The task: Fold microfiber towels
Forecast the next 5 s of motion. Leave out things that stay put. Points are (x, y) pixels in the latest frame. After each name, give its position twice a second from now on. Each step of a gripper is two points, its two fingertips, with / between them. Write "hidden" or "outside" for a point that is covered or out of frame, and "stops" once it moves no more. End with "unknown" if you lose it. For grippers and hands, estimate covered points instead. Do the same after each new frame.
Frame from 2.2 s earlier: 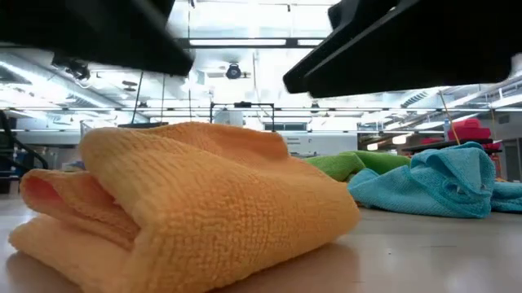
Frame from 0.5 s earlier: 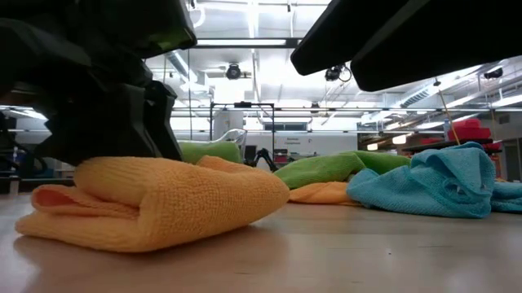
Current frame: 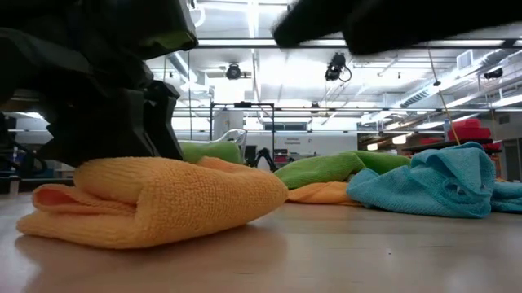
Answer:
folded orange towel: (155, 202) (163, 200) (165, 195) (165, 195) (169, 195) (173, 195) (168, 193) (156, 172) (146, 126) (162, 80) (153, 105)
robot's left gripper: (193, 189)/(183, 203) (195, 174)/(185, 184) (166, 96)/(126, 101) (181, 112)/(99, 135) (180, 165)/(85, 230) (166, 199)/(110, 248) (141, 228)/(136, 233) (131, 166)/(127, 169) (127, 90)/(124, 92) (153, 54)/(153, 55) (146, 97)/(146, 99)
robot's right gripper: (343, 51)/(278, 45) (272, 95)/(228, 63) (290, 96)/(260, 61) (286, 93)/(268, 65) (284, 89)/(268, 64) (278, 81)/(264, 60) (274, 73)/(262, 54) (274, 71)/(261, 54) (299, 68)/(278, 53) (297, 53)/(280, 47) (295, 53)/(280, 50)

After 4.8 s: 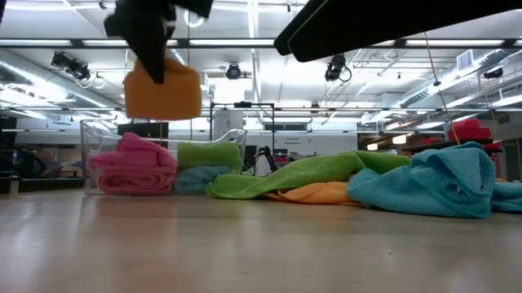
folded orange towel: (162, 90) (138, 126) (131, 137) (128, 141) stops
robot's left gripper: (158, 83)/(157, 84) (134, 117)/(133, 119) (129, 128)/(127, 133) (129, 124)/(122, 134) (149, 98)/(144, 107) (193, 28)/(190, 29) outside outside outside outside (160, 2)/(159, 1)
robot's right gripper: (297, 51)/(280, 48) (287, 53)/(275, 50) (286, 51)/(275, 49) (286, 51)/(275, 49) (288, 51)/(276, 49) (282, 46)/(275, 51) (260, 37)/(267, 40) (291, 78)/(292, 68) (301, 99)/(303, 98) (308, 63)/(308, 76) (300, 85)/(303, 94)

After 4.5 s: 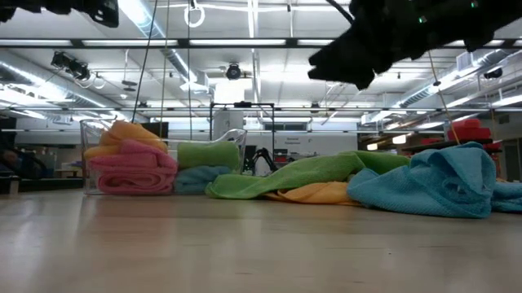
folded orange towel: (126, 142) (126, 142) (126, 142) (126, 142) (126, 142) (126, 142) (126, 142) (125, 142) (121, 143) (115, 144) (113, 144)
clear plastic bin with folded towels: (163, 160) (163, 160) (163, 160) (163, 160) (163, 160) (163, 160) (163, 160) (162, 160) (157, 160) (149, 160) (148, 160)
robot's left gripper: outside (160, 2)/(159, 1) outside outside (174, 11)/(174, 10) (176, 24)/(176, 23) (177, 25)/(177, 25) (177, 28)/(177, 28) (177, 30)/(177, 30) stops
robot's right gripper: (308, 63)/(308, 76) (300, 85)/(303, 94) (287, 67)/(290, 76) (298, 122)/(300, 125) (269, 146)/(268, 142) (262, 148)/(261, 145) (251, 131)/(250, 130) (230, 153)/(231, 150) (208, 191)/(212, 184) (214, 196)/(216, 190) (225, 197)/(225, 197)

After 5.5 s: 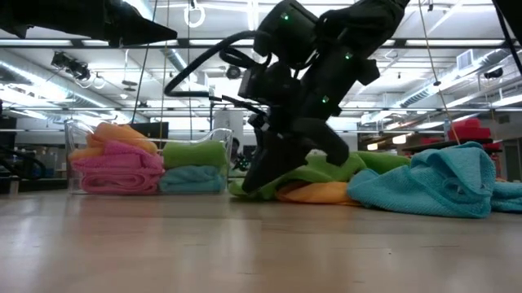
green towel with white tag: (319, 173) (321, 175) (306, 153) (307, 133) (318, 100) (328, 72) (324, 72) (302, 72) (281, 73) (273, 75) (268, 81)
robot's left gripper: (177, 34)/(176, 34) (177, 34)/(176, 34) (176, 40)/(175, 40) (175, 39)/(174, 39) (175, 35)/(174, 35) (191, 39)/(190, 38) (206, 26)/(205, 23) (238, 24)/(241, 14) (258, 50)/(264, 48) (255, 69)/(260, 70) (241, 46)/(241, 46)
robot's right gripper: (244, 189)/(244, 188) (257, 188)/(257, 188) (248, 107)/(248, 107) (259, 54)/(259, 54) outside outside outside outside outside outside outside

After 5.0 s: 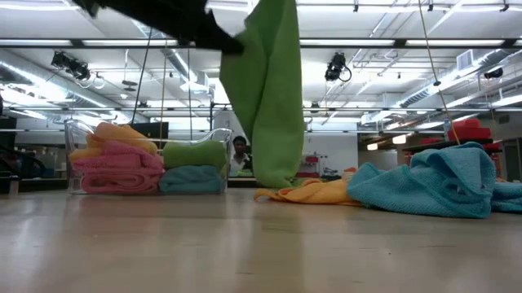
green towel with white tag: (268, 81) (264, 77) (304, 77) (271, 103) (249, 139) (244, 157) (242, 170) (241, 176) (239, 176) (241, 182) (245, 182)
robot's left gripper: (241, 46)/(241, 46) outside outside outside (191, 58)/(191, 57) (193, 75)/(193, 75) (195, 115)/(195, 115) (191, 117)/(189, 118) (182, 101)/(181, 101) (174, 144)/(173, 144) (166, 160)/(164, 160)
robot's right gripper: outside outside outside outside (334, 56)/(334, 56) (334, 96)/(334, 96) (331, 111)/(331, 111) (335, 117)/(335, 117) (353, 145)/(353, 145) (368, 140)/(367, 140) (381, 131)/(381, 131)

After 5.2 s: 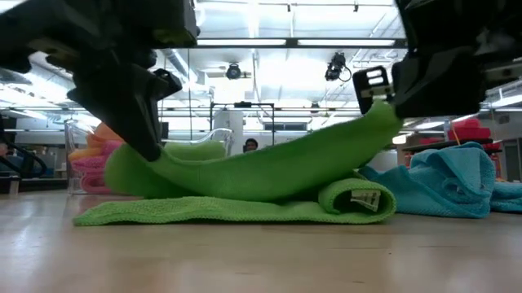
green towel with white tag: (246, 180) (248, 178) (250, 184) (252, 192) stops
robot's left gripper: (156, 158)/(155, 158) (159, 151)/(156, 151) (162, 151)/(155, 151) (181, 131)/(168, 128) (195, 137)/(188, 136) (199, 136)/(193, 134) (200, 135)/(194, 133) (200, 135)/(194, 133) (200, 135)/(194, 133) (231, 113)/(228, 104) (231, 113)/(229, 105)
robot's right gripper: (393, 113)/(393, 113) (404, 105)/(403, 105) (404, 140)/(388, 140) (427, 153)/(390, 157) (416, 153)/(383, 155) (365, 148)/(345, 149) (364, 144)/(345, 147) (370, 139)/(349, 143) (370, 137)/(348, 141) (346, 117)/(326, 120) (345, 116)/(326, 120)

